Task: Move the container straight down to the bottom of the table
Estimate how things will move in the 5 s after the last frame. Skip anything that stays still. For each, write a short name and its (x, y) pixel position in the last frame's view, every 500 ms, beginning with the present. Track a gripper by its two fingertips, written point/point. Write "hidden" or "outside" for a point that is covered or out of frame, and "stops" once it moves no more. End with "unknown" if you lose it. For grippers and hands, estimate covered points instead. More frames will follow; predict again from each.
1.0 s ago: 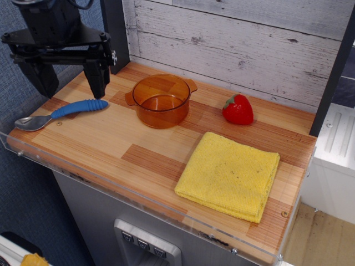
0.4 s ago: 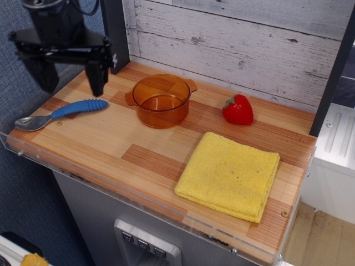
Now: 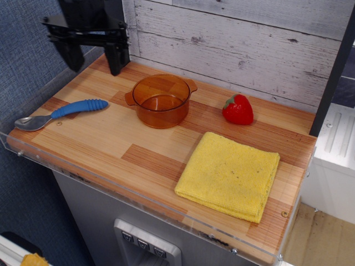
transparent orange pot: (161, 101) (161, 101) (161, 101) (162, 100) (162, 99) (147, 97) (126, 110) (116, 137) (115, 145) (114, 146) (113, 148)
black gripper: (76, 71)/(115, 75) (96, 79)/(131, 85) (115, 88)/(146, 95) (128, 94)/(148, 101) (136, 98)/(141, 100) (117, 99)/(124, 101) (93, 111)/(101, 114) (81, 138)/(89, 141) (80, 146)/(88, 149) (69, 143)/(91, 147) (57, 140)/(93, 145)

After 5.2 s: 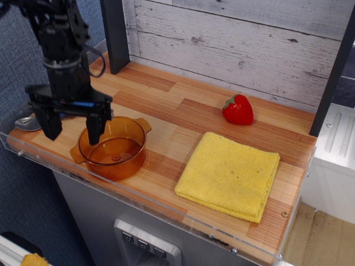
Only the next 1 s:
black gripper: (53, 139)/(94, 144) (46, 112)/(87, 115) (42, 96)/(83, 97)

